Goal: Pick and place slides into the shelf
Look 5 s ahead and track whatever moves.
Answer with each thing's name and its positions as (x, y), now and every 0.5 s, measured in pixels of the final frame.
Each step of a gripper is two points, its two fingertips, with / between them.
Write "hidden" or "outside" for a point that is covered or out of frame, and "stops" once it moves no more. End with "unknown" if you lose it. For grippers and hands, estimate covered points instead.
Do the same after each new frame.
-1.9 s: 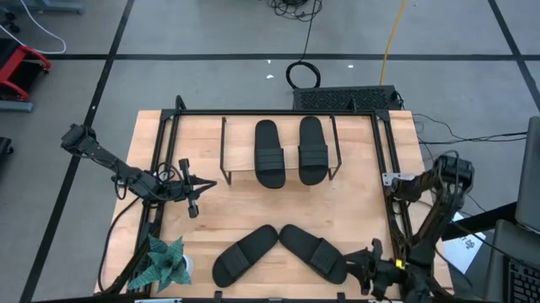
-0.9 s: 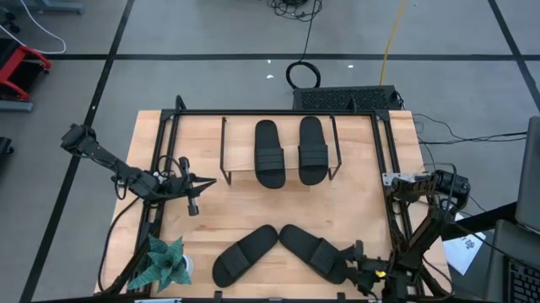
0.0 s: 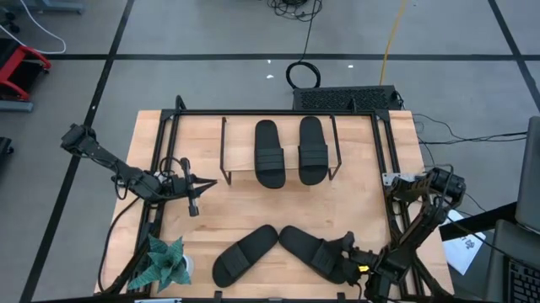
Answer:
black slide sandal: (314, 255) (313, 254) (311, 254) (316, 249) (320, 243) (324, 234) (324, 225) (318, 215) (313, 204) (312, 193) (312, 184)
robot's right gripper: (328, 258)/(325, 244) (326, 257)/(323, 244) (324, 257)/(324, 256) (329, 255)/(329, 255) (328, 240)/(328, 240) (338, 231)/(338, 231) (335, 224)/(335, 224) (329, 211)/(329, 211) (320, 204)/(320, 204) (319, 191)/(319, 191) (315, 185)/(315, 185)

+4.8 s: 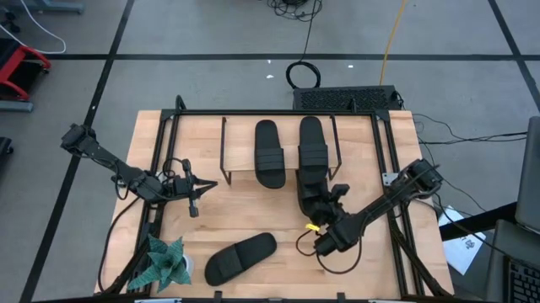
black slide sandal: (312, 186) (312, 181) (311, 176) stops
robot's right gripper: (318, 186)/(318, 186) (316, 179)/(316, 179) (316, 178)/(316, 178) (315, 180)/(316, 179) (314, 187)/(316, 182) (312, 191)/(315, 183) (310, 196)/(313, 186) (310, 198)/(313, 188) (311, 209)/(314, 198) (315, 255)/(315, 255) (308, 241)/(308, 240)

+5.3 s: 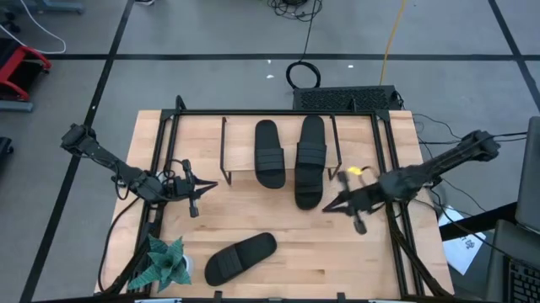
robot's left gripper: (217, 183)/(218, 184) (217, 183)/(218, 184) (218, 185)/(218, 186) (217, 179)/(217, 180) (235, 236)/(235, 238) (237, 297)/(237, 297) outside (245, 297)/(244, 301) (242, 287)/(236, 295) (234, 279)/(224, 284) (231, 272)/(222, 277)
robot's right gripper: (322, 212)/(322, 212) (338, 201)/(338, 201) (341, 209)/(341, 209) (340, 209)/(340, 209) (340, 209)/(340, 209) (340, 209)/(340, 209) (340, 210)/(340, 210) (340, 210)/(340, 210) (340, 209)/(340, 209) (336, 200)/(336, 200) (333, 199)/(333, 199)

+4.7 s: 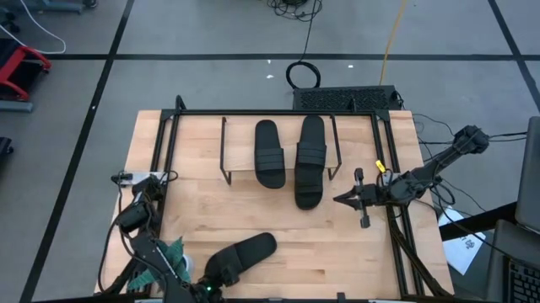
black slide sandal: (240, 258) (240, 258) (240, 257) (245, 252) (249, 252) (250, 254) (251, 255) (251, 255) (250, 253) (250, 250) (250, 247)
robot's left gripper: (232, 271)/(222, 276) (229, 274)/(220, 279) (233, 267)/(225, 271) (235, 271)/(235, 272) (245, 281)/(245, 281) (244, 281)/(244, 281) (244, 270)/(237, 278) (247, 266)/(240, 276) (248, 264)/(240, 274) (245, 253)/(238, 265) (246, 254)/(240, 267)

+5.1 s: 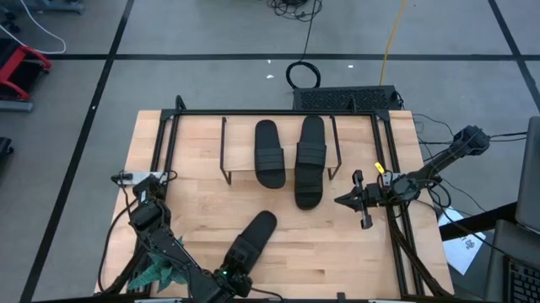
black slide sandal: (250, 247) (251, 245) (253, 243) (270, 242) (272, 233) (270, 221) (272, 212) (269, 205) (267, 197) (268, 189) (267, 184)
robot's left gripper: (247, 254)/(241, 267) (246, 258)/(246, 259) (247, 250)/(247, 251) (266, 246)/(266, 246) (267, 228)/(267, 229) (265, 221)/(265, 221) (268, 211)/(268, 211) (266, 205)/(266, 205) (266, 197)/(266, 197) (267, 189)/(267, 189) (266, 187)/(266, 187)

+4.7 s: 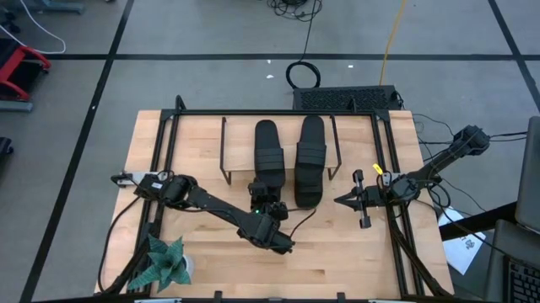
black slide sandal: (268, 186) (266, 183) (263, 181) stops
robot's left gripper: (266, 189)/(266, 189) (267, 184)/(267, 184) (256, 179)/(256, 179) (257, 181)/(257, 181) (259, 185)/(259, 185) (262, 188)/(262, 188) (265, 189)/(265, 189) (263, 191)/(264, 195) (260, 191)/(262, 201) (270, 219)/(269, 230) (264, 230)/(264, 230)

